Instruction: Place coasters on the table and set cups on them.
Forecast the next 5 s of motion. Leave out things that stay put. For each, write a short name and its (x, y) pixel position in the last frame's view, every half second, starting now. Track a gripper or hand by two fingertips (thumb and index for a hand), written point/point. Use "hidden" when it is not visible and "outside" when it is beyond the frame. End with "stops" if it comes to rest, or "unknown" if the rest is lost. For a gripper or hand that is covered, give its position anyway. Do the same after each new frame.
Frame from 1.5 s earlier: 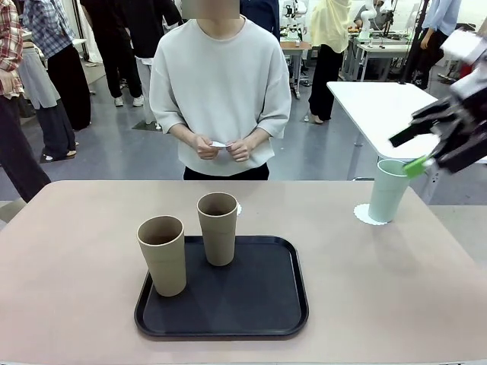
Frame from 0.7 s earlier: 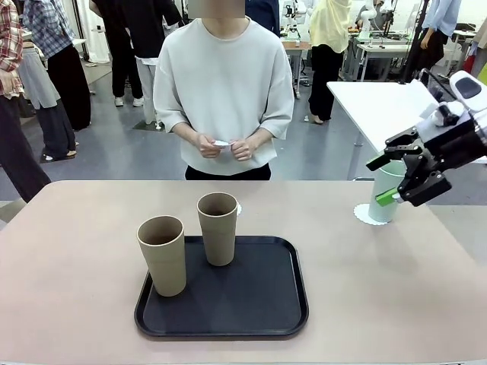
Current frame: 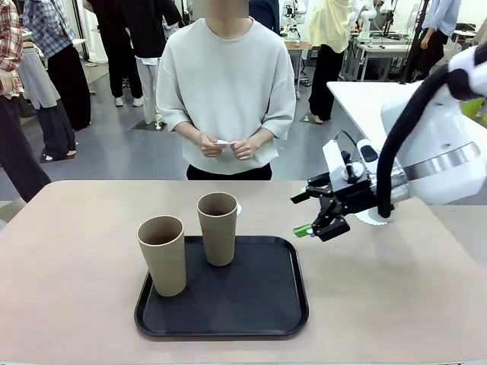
robot's right gripper: (292, 202)/(295, 233) (283, 196)/(286, 220) (280, 202)/(285, 226) (277, 206)/(281, 228) (257, 217)/(260, 240) (254, 211)/(253, 234) (247, 220)/(245, 242) (241, 220)/(239, 242) (240, 220)/(238, 241) (241, 218)/(239, 239) (236, 219)/(234, 240)

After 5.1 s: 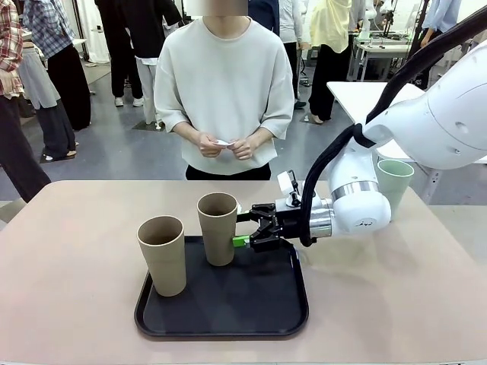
brown cup: (218, 228) (216, 227) (215, 227) (213, 226) (211, 223) (213, 196) (213, 165) (217, 152) (230, 132) (232, 125) (228, 131)
robot's right gripper: (235, 220)/(233, 241) (229, 224)/(229, 246) (217, 223)/(218, 245) (203, 233)/(203, 240) (206, 226)/(206, 245) (208, 200)/(209, 220) (205, 165)/(205, 183) (205, 166)/(206, 184) (223, 142)/(222, 155) (224, 133)/(221, 140) (224, 133)/(221, 140)

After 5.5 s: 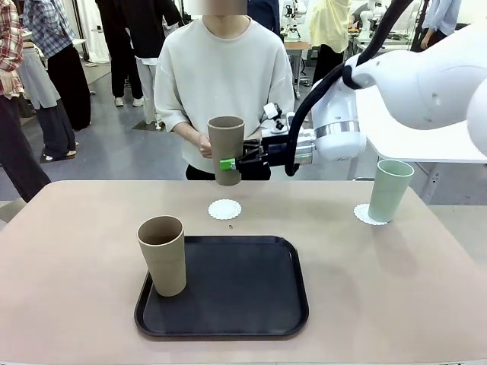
brown cup: (227, 150) (225, 164) (223, 176) (223, 180) (222, 184) (223, 185) (224, 185) stops
robot's right gripper: (222, 156)/(220, 167) (219, 168)/(219, 181) (217, 180)/(218, 192) (217, 185)/(217, 198) (217, 187)/(218, 198) (219, 187)/(220, 199) (223, 194)/(224, 206) (231, 193)/(230, 204) (253, 188)/(251, 199) (280, 185)/(275, 198) (299, 170)/(296, 190)

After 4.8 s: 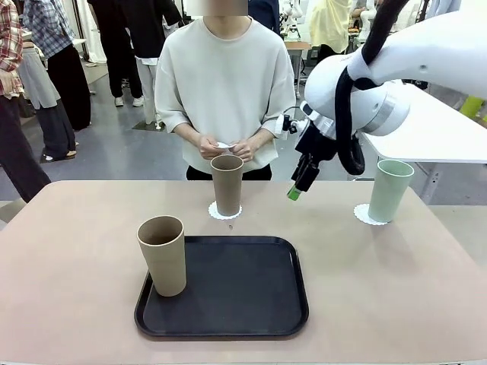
robot's right gripper: (295, 180)/(292, 197) (298, 159)/(294, 182) (300, 163)/(297, 185) (299, 163)/(295, 185) (298, 163)/(292, 184) (348, 165)/(327, 161) (422, 168)/(416, 144) (422, 179)/(421, 156) (442, 192)/outside (472, 191)/outside (471, 188)/(485, 148)

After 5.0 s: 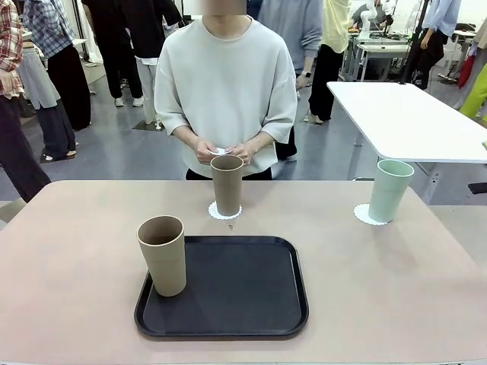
white paper coaster: (221, 152) (155, 181) (89, 210) (82, 214) stops
hand on the left: (216, 151)/(218, 156) (150, 177)/(149, 176) (84, 204)/(79, 197) (78, 211)/(66, 205) (206, 162)/(202, 168) (217, 154)/(215, 167) (215, 154)/(214, 169) (218, 154)/(217, 168) (220, 157)/(219, 170) (204, 169)/(203, 180) (186, 178)/(184, 188)
hand on the right: (226, 150)/(228, 155) (227, 149)/(229, 154) (228, 149)/(231, 154) (231, 147)/(232, 153) (220, 149)/(227, 157) (205, 150)/(209, 161) (201, 151)/(206, 162) (205, 149)/(209, 162) (222, 154)/(223, 167) (250, 170)/(251, 181) (271, 178)/(272, 188)
robot's left gripper: outside outside outside outside (22, 163)/(25, 162) (49, 229)/(69, 208) (62, 235)/(80, 208) (66, 231)/(85, 205) (84, 218)/(97, 191) (92, 258)/(113, 232) (95, 262)/(118, 236)

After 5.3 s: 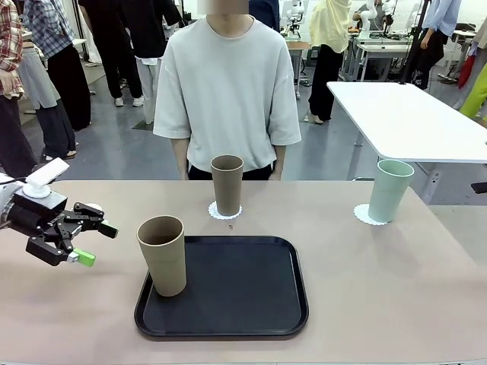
brown cup: (164, 255) (164, 255) (164, 255) (164, 255) (164, 255) (164, 255) (164, 255) (166, 252) (164, 238) (145, 200) (130, 172)
robot's left gripper: (95, 263)/(118, 236) (111, 262)/(128, 234) (130, 266)/(144, 238) (138, 268)/(155, 238) (147, 270)/(165, 239) (151, 275)/(170, 244) (162, 281)/(180, 251) (181, 272)/(187, 263) (170, 270)/(185, 246) (153, 204)/(163, 193) (140, 193)/(149, 183)

